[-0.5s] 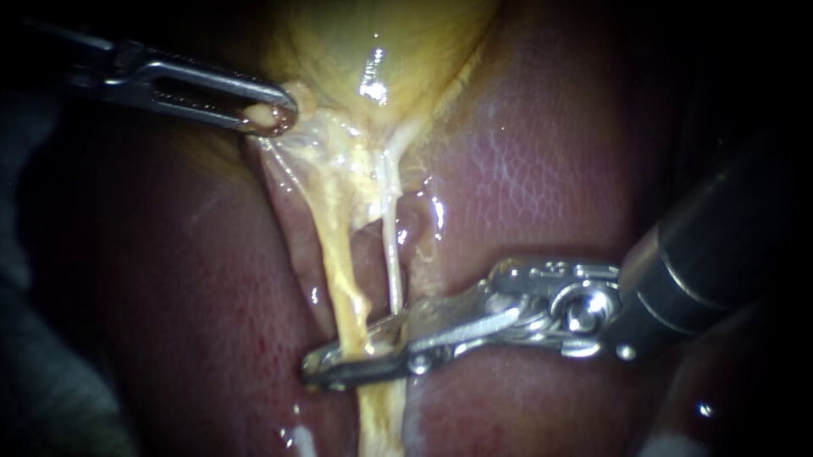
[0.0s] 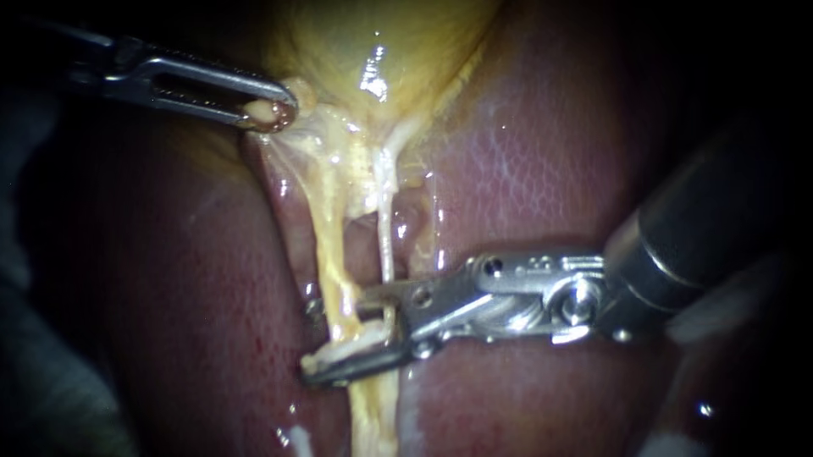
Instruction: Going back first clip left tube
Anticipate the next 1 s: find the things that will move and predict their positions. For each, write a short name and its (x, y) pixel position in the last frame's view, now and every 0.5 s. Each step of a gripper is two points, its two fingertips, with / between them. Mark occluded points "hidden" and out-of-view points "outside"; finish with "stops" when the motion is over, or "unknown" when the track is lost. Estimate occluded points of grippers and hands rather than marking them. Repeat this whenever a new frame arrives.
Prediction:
right gripper: (310, 310)/(305, 376) (368, 281)/(371, 362) (419, 272)/(428, 357)

